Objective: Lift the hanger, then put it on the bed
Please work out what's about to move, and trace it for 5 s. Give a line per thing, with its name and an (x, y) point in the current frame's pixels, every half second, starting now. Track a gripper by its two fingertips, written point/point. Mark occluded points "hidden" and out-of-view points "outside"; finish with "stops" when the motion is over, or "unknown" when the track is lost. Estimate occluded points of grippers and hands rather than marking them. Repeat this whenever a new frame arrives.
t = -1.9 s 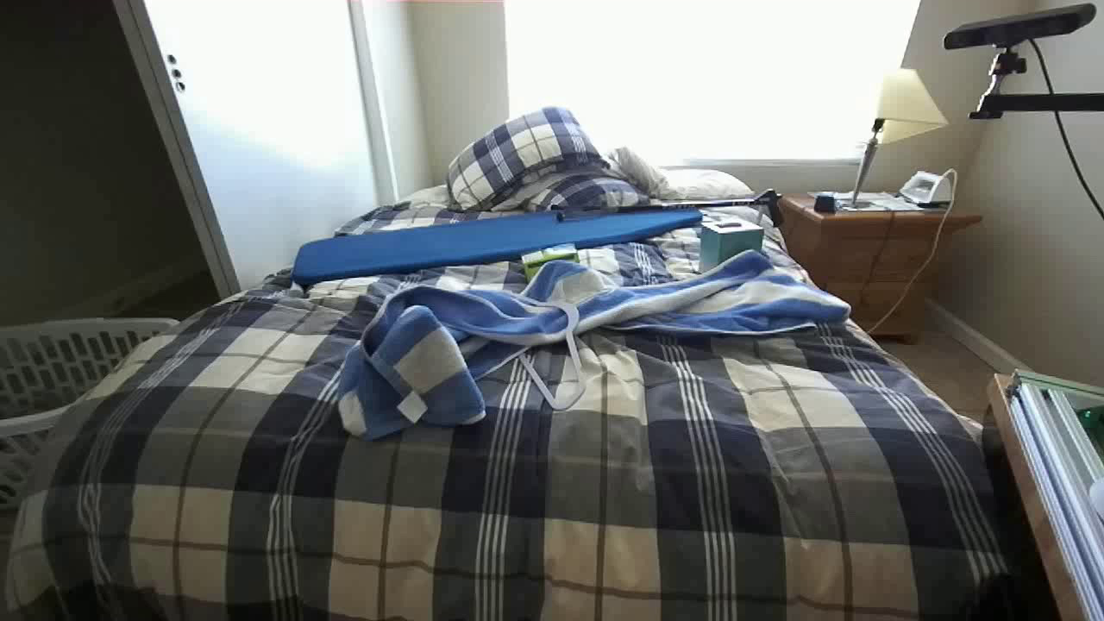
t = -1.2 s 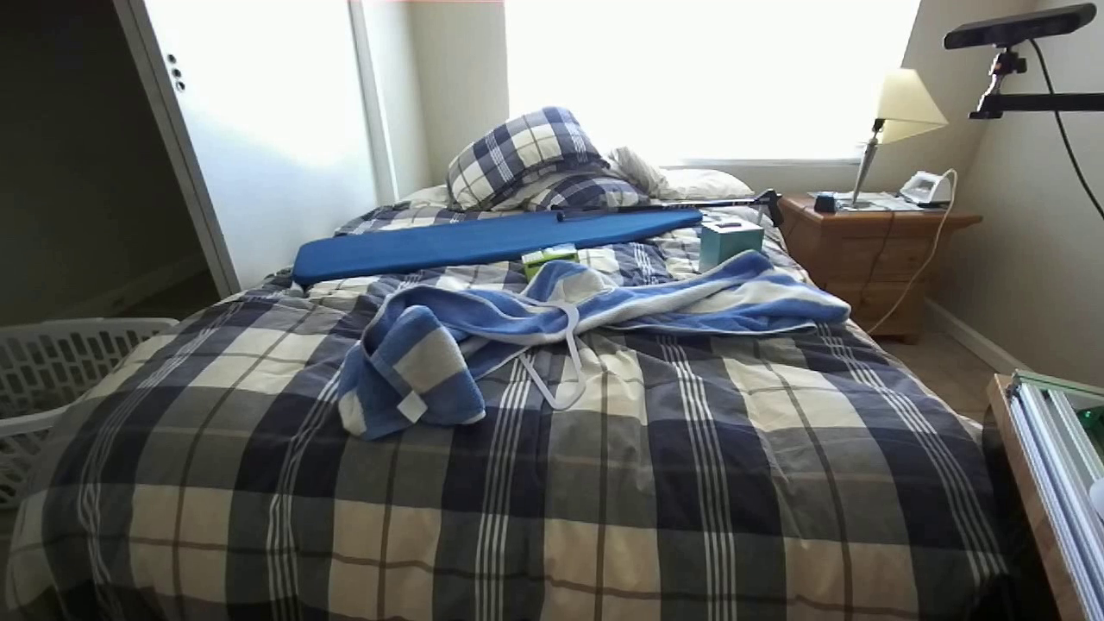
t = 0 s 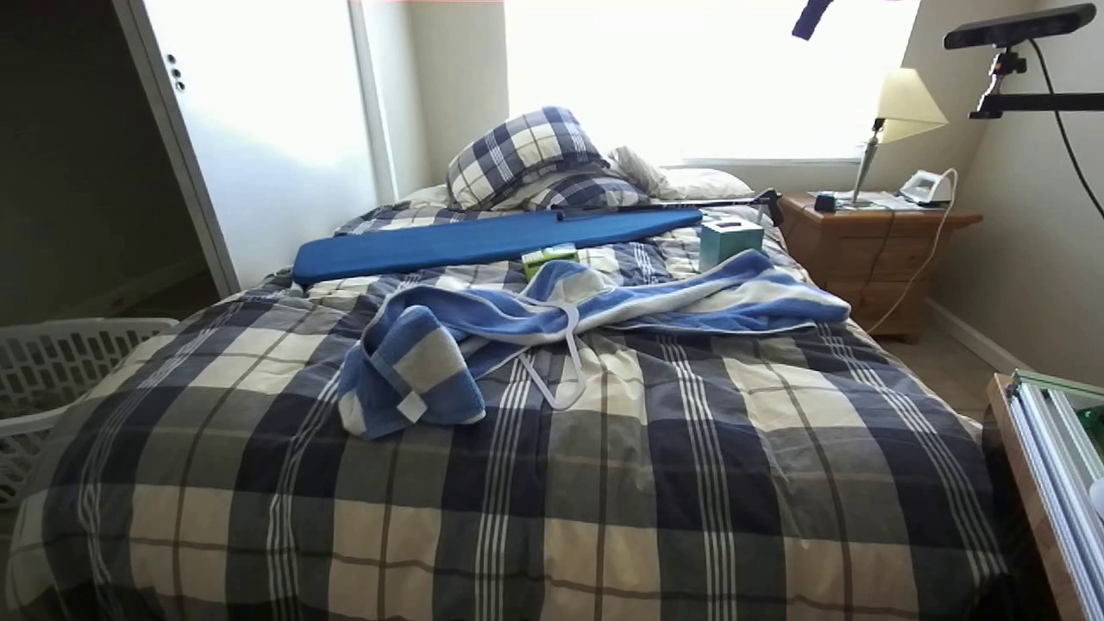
gripper: (800, 39)/(811, 3) (783, 52)/(790, 19) (767, 53)/(763, 17) (711, 102)/(686, 62) (663, 183)/(626, 155) (652, 211)/(613, 187) (649, 229)/(613, 205) (635, 274)/(603, 252) (617, 286)/(587, 263) stops

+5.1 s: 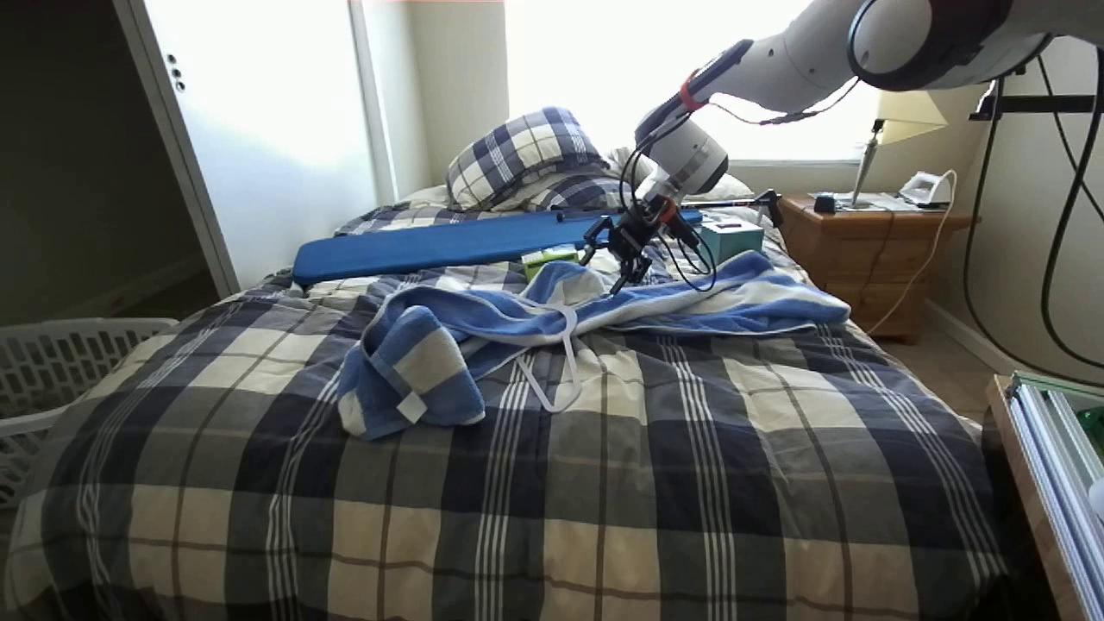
white plastic hanger: (545, 333) (545, 335) (545, 335) (545, 333) (543, 328) (542, 326) (542, 324) (545, 319) (554, 310) (583, 308) (610, 305)
gripper: (614, 296)/(585, 271) (615, 298)/(585, 273) (614, 300)/(584, 276) (609, 300)/(581, 274) (602, 289)/(578, 262) (591, 284)/(578, 268) (584, 277)/(583, 276) (584, 269)/(583, 268) (590, 248)/(588, 247) (618, 244)/(616, 243) (646, 234)/(645, 234)

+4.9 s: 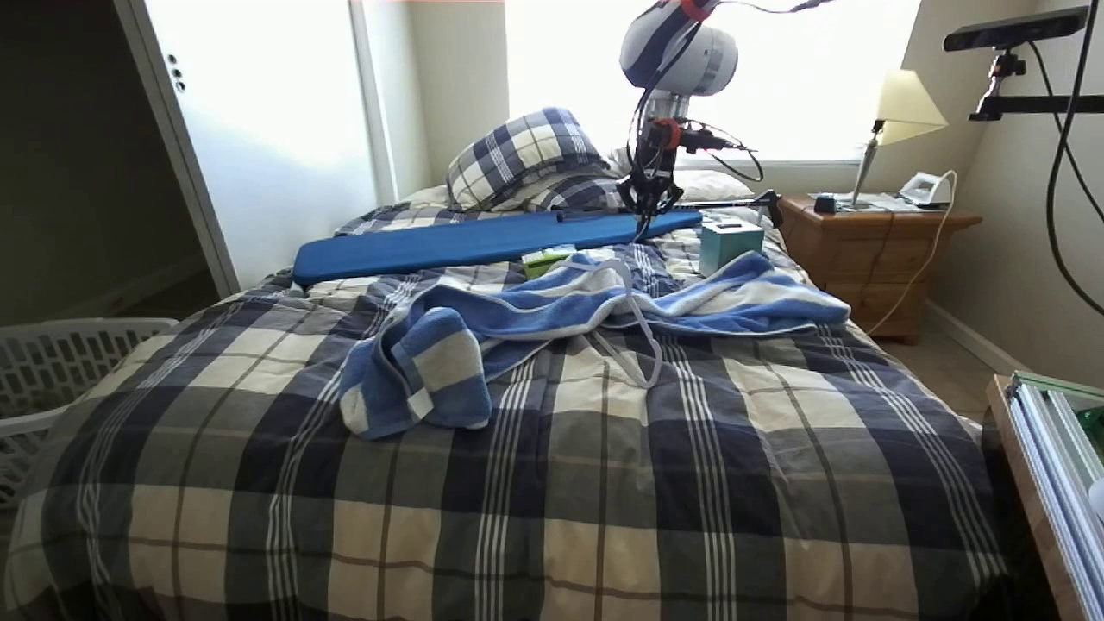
white plastic hanger: (607, 307) (632, 290) (637, 252) (625, 210) (629, 131) (636, 43) hidden hidden hidden hidden hidden
blue and white striped towel: (564, 324) (566, 323) (567, 317) (569, 306) (561, 280) (552, 250) (542, 215) (556, 207) (561, 196) (567, 165) (547, 132)
gripper: (643, 236)/(642, 236) (655, 215)/(653, 215) (648, 170)/(646, 170) (619, 115)/(617, 115) (596, 25)/(594, 24) outside outside outside outside outside outside

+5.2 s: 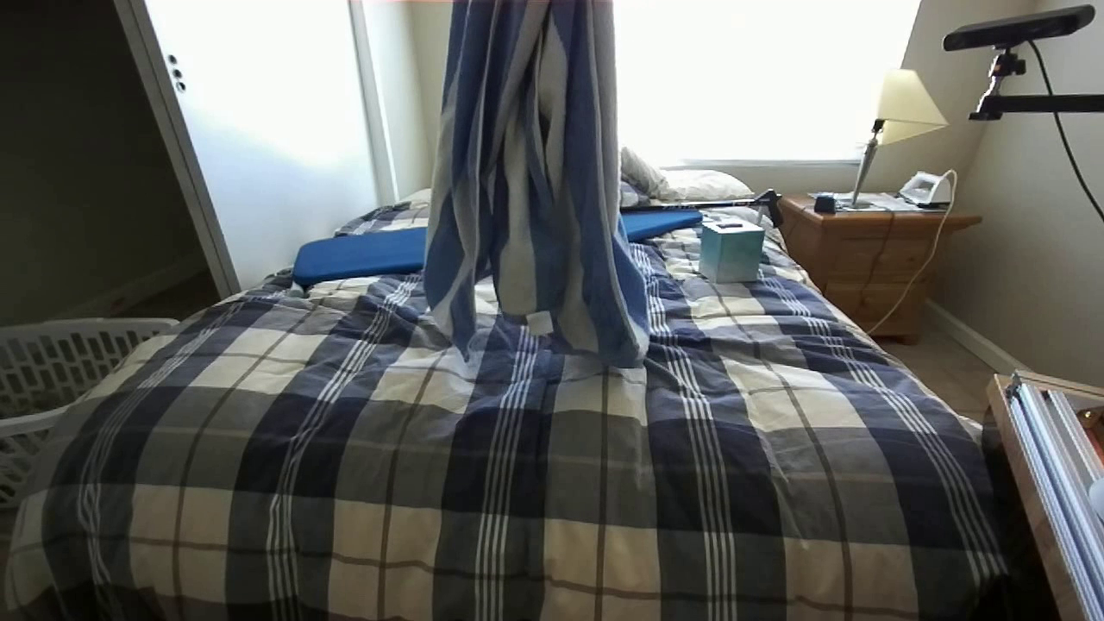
white plastic hanger: hidden hidden hidden hidden hidden (567, 16) (574, 80) (573, 136) (575, 149) (596, 189) (638, 258)
blue and white striped towel: (533, 121) (495, 95) (466, 102) (491, 167) (506, 212) (522, 249) (535, 277) (539, 295) (541, 299) (548, 306) (555, 318)
gripper: outside outside outside outside outside outside outside (561, 65)/(560, 65) (562, 66)/(561, 65) (612, 115)/(611, 115) (655, 196)/(654, 195)

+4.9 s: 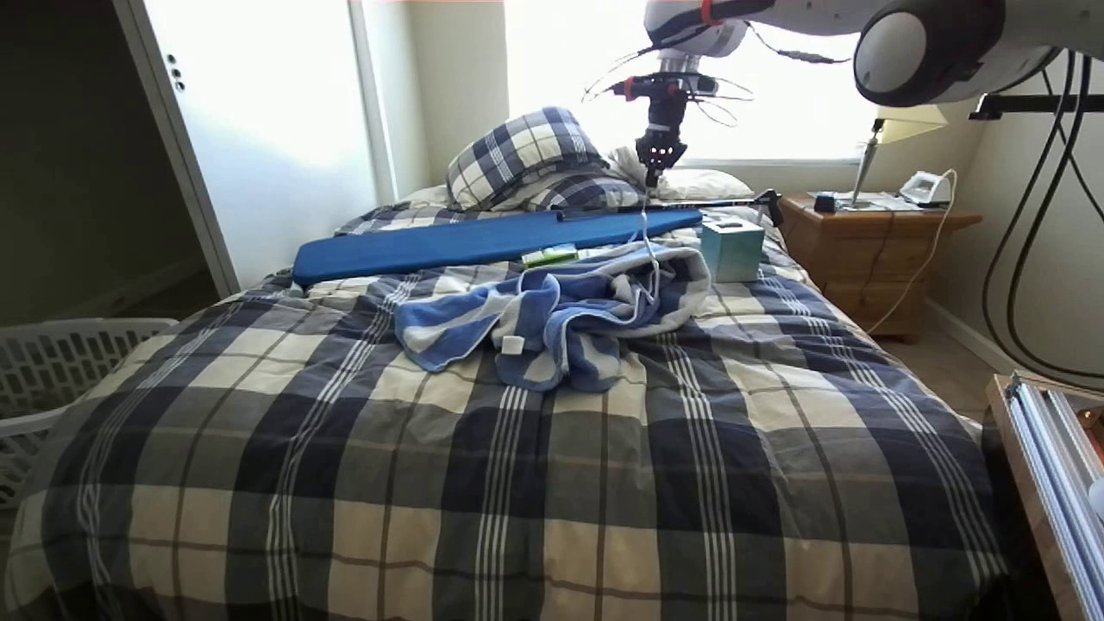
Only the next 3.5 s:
white plastic hanger: (637, 254) (646, 283) (663, 287) (680, 290) (687, 297) (704, 285) (702, 294) (702, 295)
gripper: (652, 186)/(651, 186) (677, 229)/(676, 228) (711, 247)/(711, 246) (747, 268)/(746, 267) (763, 275)/(757, 276) (753, 247)/(742, 243) (719, 231)/(716, 219) (680, 207)/(670, 196)

